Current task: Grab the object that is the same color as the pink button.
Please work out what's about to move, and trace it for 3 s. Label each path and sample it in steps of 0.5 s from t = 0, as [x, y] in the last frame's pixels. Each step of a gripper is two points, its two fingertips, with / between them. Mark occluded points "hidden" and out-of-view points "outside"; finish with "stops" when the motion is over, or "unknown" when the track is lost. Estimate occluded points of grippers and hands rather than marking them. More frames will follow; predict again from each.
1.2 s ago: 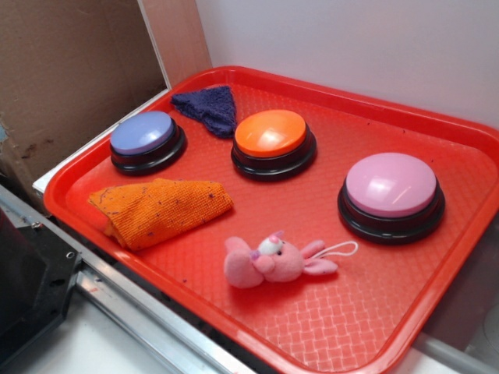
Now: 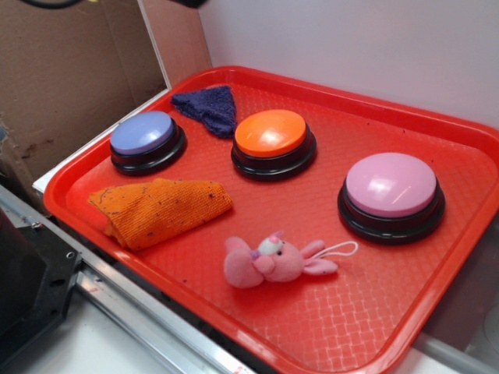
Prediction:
pink plush bunny: [276, 262] [276, 262] [276, 262] [270, 257] [263, 253] [214, 185] [137, 76]
robot's right gripper: outside/[203, 13] [252, 118]/[259, 170] [230, 189]/[236, 242] [273, 230]/[280, 281] [231, 265]/[237, 310] [226, 271]/[231, 301] [144, 131]/[154, 144]

